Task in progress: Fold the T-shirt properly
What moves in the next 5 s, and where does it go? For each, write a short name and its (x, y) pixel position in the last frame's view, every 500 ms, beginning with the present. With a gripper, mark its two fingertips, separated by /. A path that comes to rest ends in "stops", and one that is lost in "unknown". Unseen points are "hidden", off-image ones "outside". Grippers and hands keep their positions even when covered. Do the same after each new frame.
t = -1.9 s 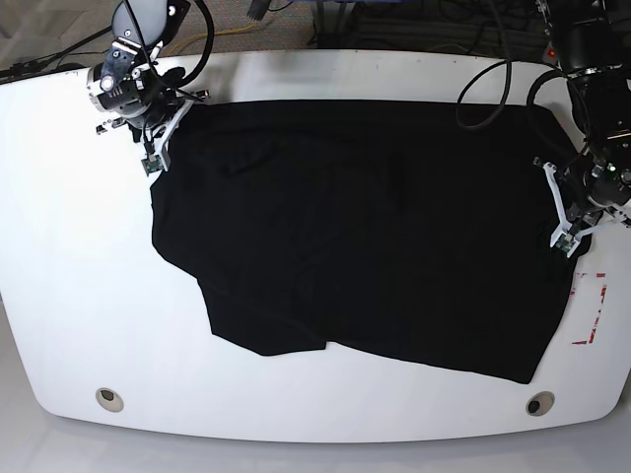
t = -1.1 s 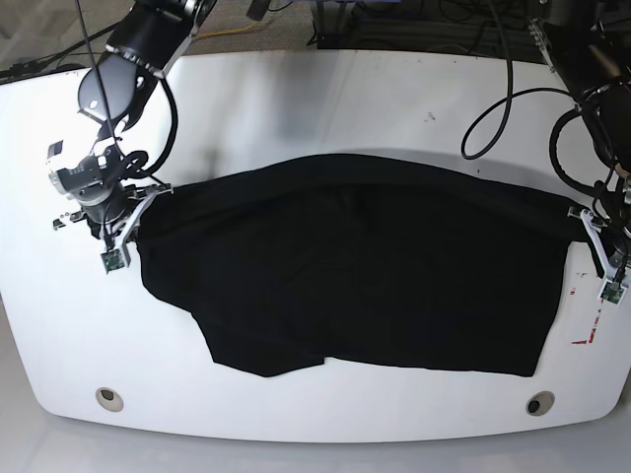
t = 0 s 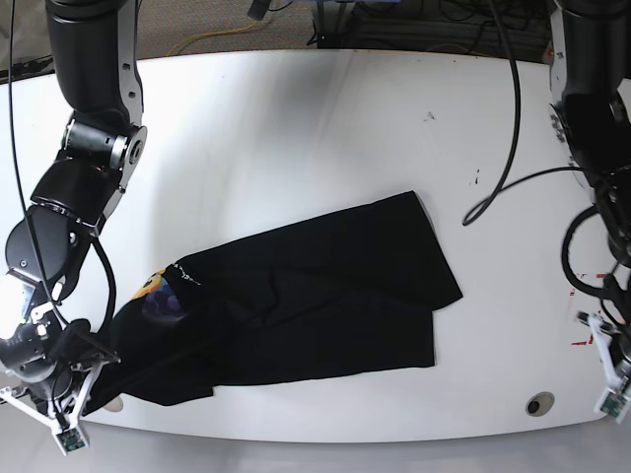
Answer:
black T-shirt: (294, 305) (294, 305) (293, 305) (290, 305) (300, 302) (323, 295) (333, 294) (335, 321) (340, 389) (336, 357) (330, 271)
robot's left gripper: (622, 393)/(621, 392) (514, 295)/(486, 283) (472, 279)/(443, 279) (450, 293)/(425, 300) (448, 291)/(447, 291) (499, 299)/(498, 299) (517, 292)/(516, 292) (534, 357)/(533, 356) outside outside (586, 272)/(585, 271)
robot's right gripper: (75, 411)/(74, 411) (96, 353)/(94, 353) (103, 331)/(101, 332) (103, 331)/(102, 332) (105, 324)/(103, 325) (104, 324)/(103, 325) (115, 318)/(113, 319) (109, 354)/(107, 354) (56, 453)/(54, 453) (58, 393)/(56, 393) (86, 256)/(84, 257)

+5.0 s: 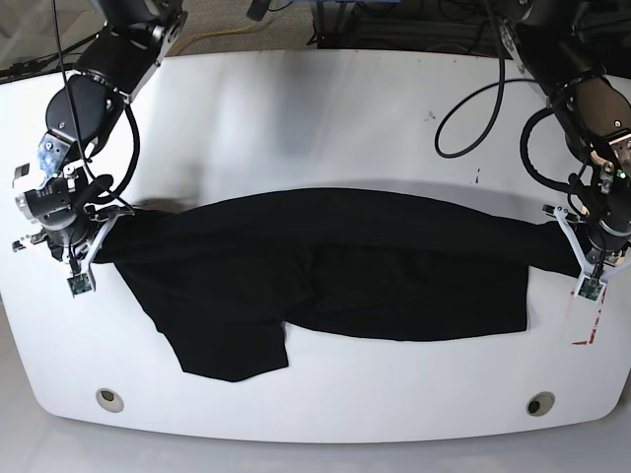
black T-shirt: (330, 271) (333, 251) (335, 232) (331, 230) (327, 229) (327, 229) (327, 229) (327, 229) (343, 214) (380, 185) (381, 183)
robot's left gripper: (586, 272)/(585, 271) (578, 207)/(577, 206) (583, 180)/(582, 179) (579, 213)/(578, 212) (560, 229)/(554, 226) (600, 251)/(572, 238) (577, 202)/(550, 189) (557, 199)/(530, 186) (562, 163)/(554, 159) (591, 114)/(573, 102) (611, 149)/(586, 134)
robot's right gripper: (86, 256)/(84, 257) (98, 180)/(96, 180) (120, 133)/(119, 133) (121, 128)/(120, 129) (117, 128)/(116, 128) (116, 132)/(115, 132) (123, 141)/(92, 140) (127, 135)/(99, 130) (125, 125)/(123, 125) (116, 101)/(111, 102) (142, 179)/(110, 183)

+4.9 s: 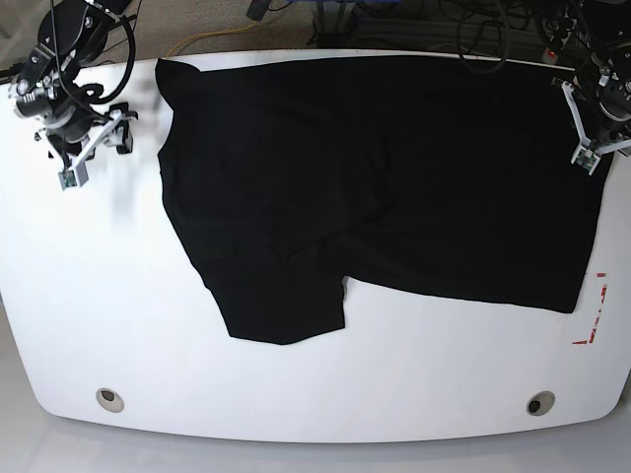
black T-shirt: (381, 183) (381, 183) (381, 183) (381, 183) (381, 183) (381, 183) (380, 183) (374, 183) (364, 183) stops
robot's left gripper: (603, 144)/(579, 129) (611, 162)/(586, 147) (612, 162)/(586, 148) outside/(607, 200) (615, 258)/(582, 262) (601, 274)/(570, 281) (596, 272)/(565, 277) (580, 268)/(563, 271) (563, 269)/(546, 270) (565, 275)/(535, 273) (585, 288)/(557, 292)
robot's right gripper: (129, 160)/(97, 164) (157, 253)/(129, 252) (198, 277)/(172, 274) (240, 278)/(225, 279) (234, 275)/(233, 275) (232, 275)/(230, 275) (228, 274)/(227, 274) (222, 275)/(221, 275) (185, 276)/(184, 276) (185, 275)/(184, 275) (191, 275)/(190, 275)

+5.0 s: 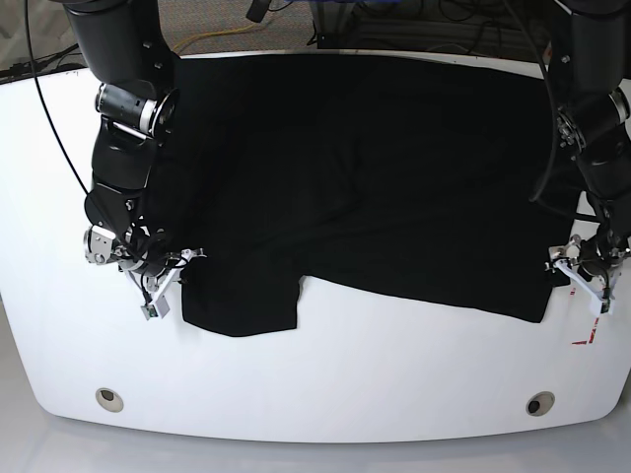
black T-shirt: (361, 183) (361, 183) (361, 183) (361, 184) (358, 188) (355, 186) (355, 150) (355, 134) (355, 122) (351, 139) (342, 176)
robot's left gripper: (581, 286)/(553, 290) (577, 276)/(549, 278) (546, 286)/(518, 290) (527, 290)/(526, 290) (542, 308)/(541, 308) (556, 278)/(555, 277) (570, 221)/(569, 221) (582, 173)/(573, 168) (606, 192)/(573, 176) (572, 168)/(543, 152) (544, 198)/(516, 186)
robot's right gripper: (191, 275)/(190, 275) (191, 275)/(190, 275) (191, 275)/(190, 275) (191, 276)/(190, 276) (164, 304)/(163, 304) (119, 269)/(118, 270) (123, 185)/(122, 186) (149, 128)/(139, 131) (147, 142)/(109, 150) (207, 136)/(175, 146) (194, 195)/(168, 201)

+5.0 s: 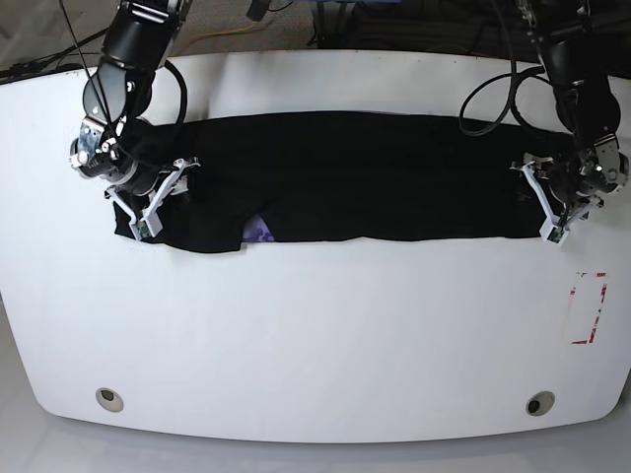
black T-shirt: (341, 178) (339, 180) (338, 180) (335, 181) (319, 182) (286, 184) (289, 184) (290, 183) (290, 184) (292, 184) (266, 190)
robot's left gripper: (541, 200)/(513, 189) (589, 197)/(556, 196) (567, 185)/(537, 187) (539, 190)/(533, 190) (467, 222)/(459, 217) (348, 227)/(342, 219) (324, 228)/(299, 190) (414, 251)/(377, 216) (459, 205)/(428, 187) (449, 186)/(439, 181) (409, 195)/(397, 190)
robot's right gripper: (192, 197)/(166, 203) (190, 201)/(163, 206) (190, 201)/(163, 206) (190, 201)/(163, 206) (190, 200)/(163, 206) (193, 202)/(166, 208) (206, 205)/(179, 210) (179, 238)/(145, 242) (136, 203)/(103, 191) (201, 207)/(172, 200) (153, 205)/(149, 205)

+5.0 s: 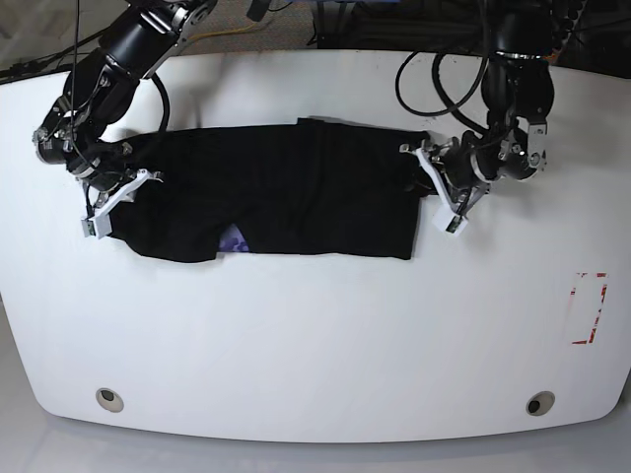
black T-shirt: (266, 190) (256, 204) (261, 201) (265, 199) (276, 201) (298, 197) stops
robot's left gripper: (409, 195)/(397, 190) (351, 196)/(339, 190) (337, 193)/(324, 187) (336, 197)/(323, 191) (371, 216)/(358, 210) (393, 225)/(379, 219) (411, 231)/(397, 227) (436, 233)/(422, 230) (471, 238)/(457, 235) (479, 241)/(465, 236) (454, 221)/(441, 213)
robot's right gripper: (153, 205)/(149, 205) (200, 220)/(195, 221) (269, 215)/(262, 217) (300, 207)/(257, 235) (284, 191)/(242, 221) (336, 175)/(296, 209) (221, 225)/(177, 240) (267, 214)/(229, 227) (371, 206)/(351, 221) (379, 201)/(347, 229) (340, 266)/(309, 283)

